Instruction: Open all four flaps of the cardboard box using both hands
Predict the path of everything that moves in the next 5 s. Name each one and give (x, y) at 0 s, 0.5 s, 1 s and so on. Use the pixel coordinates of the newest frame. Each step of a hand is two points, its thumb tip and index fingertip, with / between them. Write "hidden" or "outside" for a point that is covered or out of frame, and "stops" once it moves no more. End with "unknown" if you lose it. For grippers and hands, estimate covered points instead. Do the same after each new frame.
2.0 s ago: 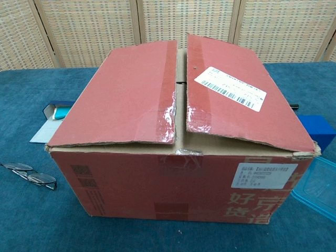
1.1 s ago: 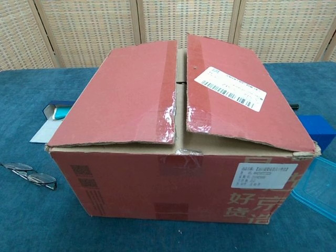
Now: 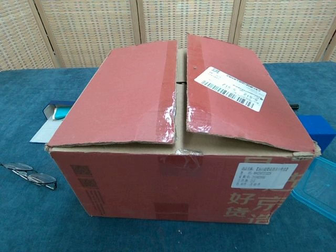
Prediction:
right robot hand: outside (238, 0)/(186, 30) (221, 27)/(180, 61) (211, 37)/(174, 70) (213, 39)/(183, 74) (218, 26)/(188, 65) (233, 4)/(200, 36) (261, 0)/(225, 19) outside outside outside

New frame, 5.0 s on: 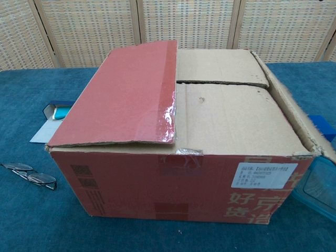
left robot hand: outside outside (11, 63)/(43, 36) (64, 74)/(109, 46) (129, 49)/(170, 53) (173, 40)/(199, 68) (185, 54)/(198, 86) (181, 55)/(181, 90) (170, 41)/(171, 75) (155, 6)/(155, 47) (108, 0)/(118, 18)

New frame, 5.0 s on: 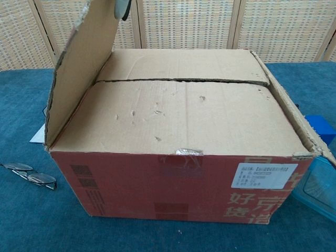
left robot hand: (108, 0)/(118, 18) outside outside (12, 10)/(39, 9) (67, 28)/(100, 8) (95, 64)/(129, 23) (111, 79)/(139, 37) (119, 80)/(144, 39) (122, 67)/(143, 25) (119, 18)/(140, 4) outside

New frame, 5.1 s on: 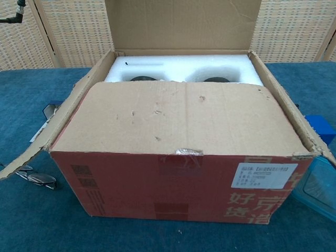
left robot hand: outside (119, 2)/(139, 0) (118, 6)/(139, 0) (108, 30)/(126, 15) (104, 50)/(116, 43) (109, 60)/(116, 73) (116, 63)/(119, 78) (121, 63)/(122, 83) (109, 28)/(116, 57) (97, 0)/(114, 24) outside

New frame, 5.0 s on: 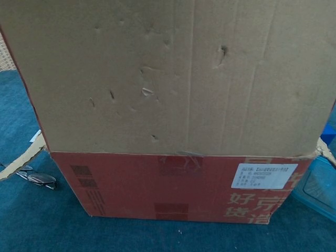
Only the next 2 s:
left robot hand: outside (10, 79)/(62, 58) (1, 89)/(65, 67) (5, 59)/(64, 40) (0, 31)/(5, 9)

